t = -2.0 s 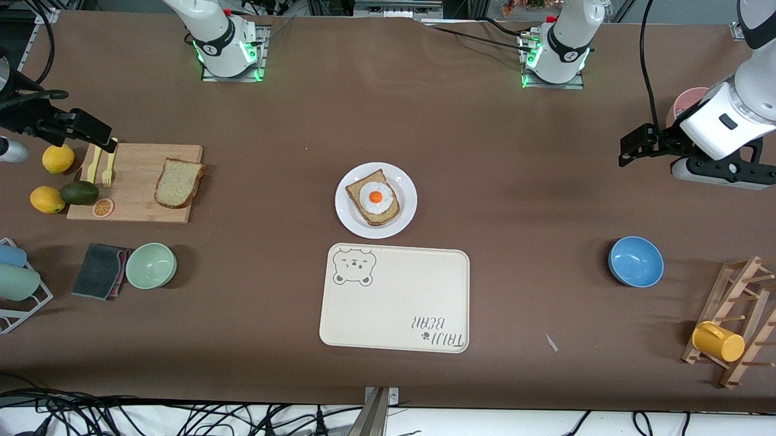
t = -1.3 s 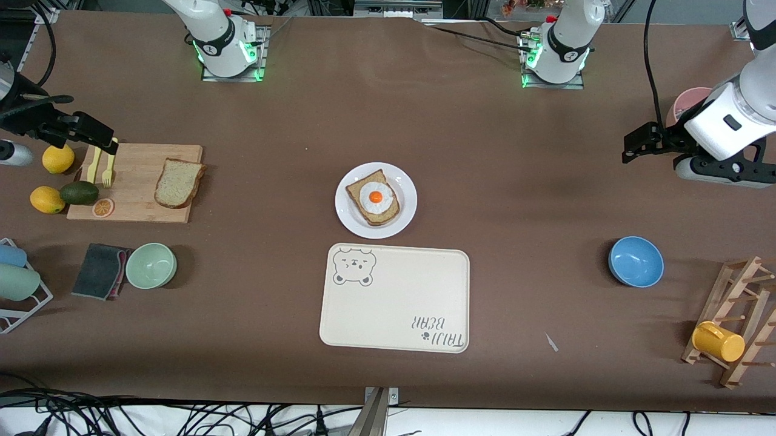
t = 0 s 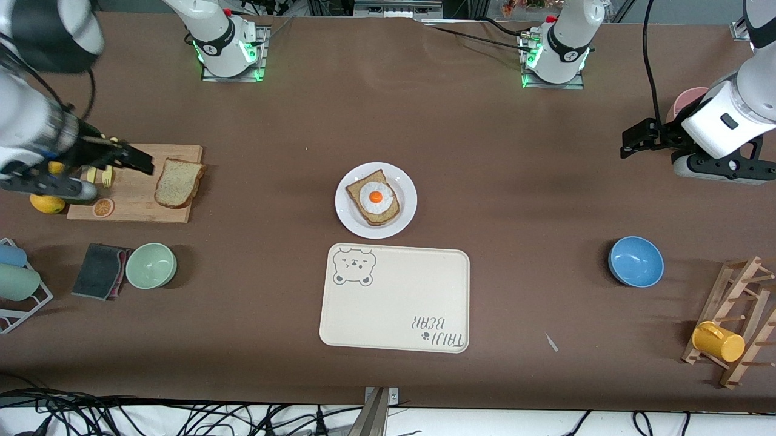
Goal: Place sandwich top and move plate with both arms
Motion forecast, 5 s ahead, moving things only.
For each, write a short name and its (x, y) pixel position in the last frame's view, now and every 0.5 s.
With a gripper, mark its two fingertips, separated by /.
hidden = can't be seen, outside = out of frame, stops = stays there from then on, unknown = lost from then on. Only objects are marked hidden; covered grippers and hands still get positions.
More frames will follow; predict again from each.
plain bread slice: (178, 183) (178, 183) (178, 183) (178, 183) (178, 183) (176, 184) (187, 185) (240, 181) (306, 174) (354, 170) (364, 183)
robot's right gripper: (107, 166)/(150, 171) (142, 190)/(183, 194) (163, 191)/(198, 199) (176, 186)/(206, 194) (178, 182)/(201, 189) (186, 182)/(191, 183) (189, 184)/(191, 185) (255, 167)/(258, 167) (320, 159)/(322, 159) (364, 162)/(365, 160) (373, 173)/(375, 172)

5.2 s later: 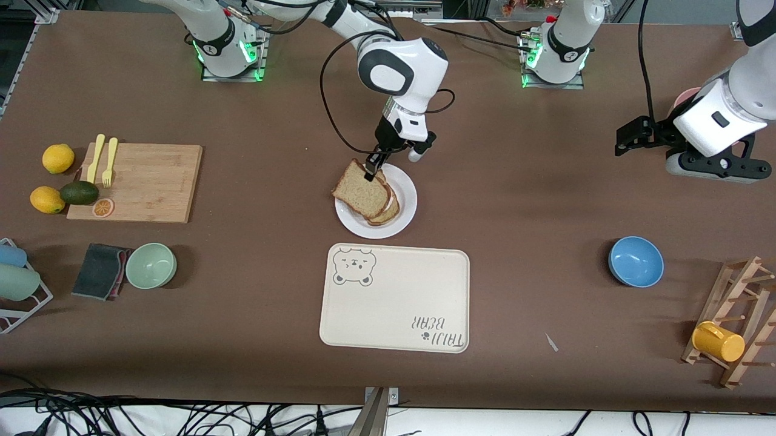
plain bread slice: (361, 191) (372, 195) stops
robot's left gripper: (618, 151)/(664, 157) (617, 150)/(664, 157) (617, 149)/(664, 156) (616, 149)/(663, 156) (576, 148)/(617, 159) (521, 160)/(549, 169) (496, 175)/(509, 184) (448, 185)/(459, 192) (422, 188)/(431, 192) (416, 188)/(423, 192) (410, 186)/(417, 190)
robot's right gripper: (368, 179)/(370, 178) (379, 184)/(381, 183) (374, 191)/(385, 181) (332, 179)/(362, 165) (220, 166)/(267, 161) (110, 148)/(155, 156) (74, 134)/(117, 144) (93, 143)/(136, 152) (93, 146)/(136, 155) stops

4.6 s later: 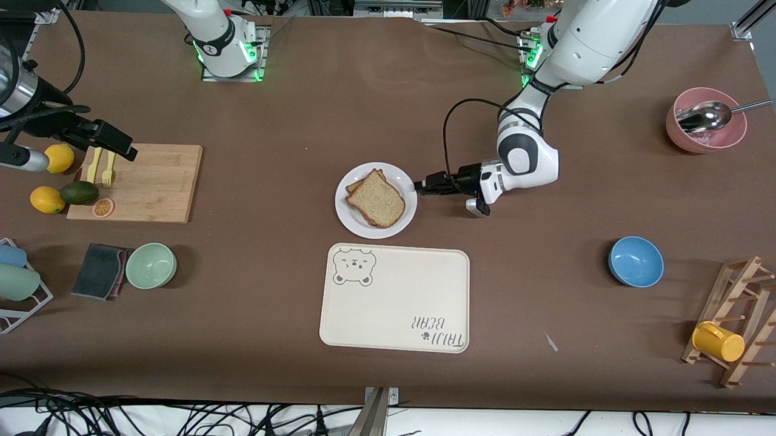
plain bread slice: (377, 199) (377, 199) (377, 199) (377, 199) (376, 201) (378, 217) (388, 241) (399, 265) (411, 289) (413, 299) (407, 296)
white round plate: (376, 200) (376, 200) (376, 200) (376, 200) (375, 202) (376, 217) (387, 241) (398, 265) (409, 288) (412, 298) (406, 295)
toast with fried egg: (375, 197) (375, 197) (375, 197) (375, 197) (374, 200) (374, 214) (385, 238) (395, 262) (407, 285) (409, 294) (404, 292)
robot's left gripper: (414, 187)/(421, 191) (409, 187)/(416, 191) (405, 191)/(409, 194) (405, 193)/(405, 193) (405, 195)/(405, 196) (402, 200)/(403, 200) (412, 221)/(412, 221) (432, 253)/(432, 254) (446, 282)/(447, 282) (443, 286)/(444, 286) (432, 280)/(432, 280)
robot's right gripper: (89, 147)/(132, 156) (90, 150)/(133, 159) (90, 152)/(132, 161) (94, 157)/(136, 166) (99, 168)/(142, 177) (100, 169)/(142, 177) (100, 169)/(142, 177) stops

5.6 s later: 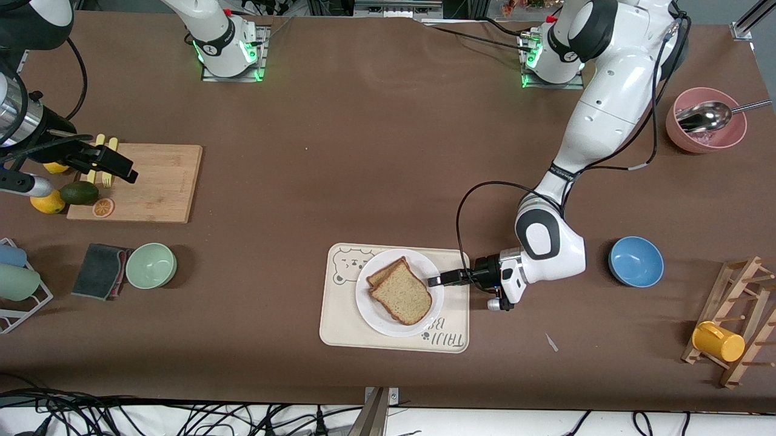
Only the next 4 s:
robot's left gripper: (428, 282)/(435, 283) (434, 280)/(449, 283) (451, 268)/(474, 276) (506, 250)/(539, 264) (578, 216)/(621, 230) (589, 170)/(635, 183) (618, 165)/(667, 174) stops
robot's right gripper: (91, 170)/(133, 179) (79, 171)/(122, 178) (57, 161)/(102, 168) (39, 155)/(85, 162) (60, 160)/(112, 164) (66, 158)/(116, 162) (49, 159)/(100, 162) (30, 160)/(83, 159) (32, 160)/(84, 160)

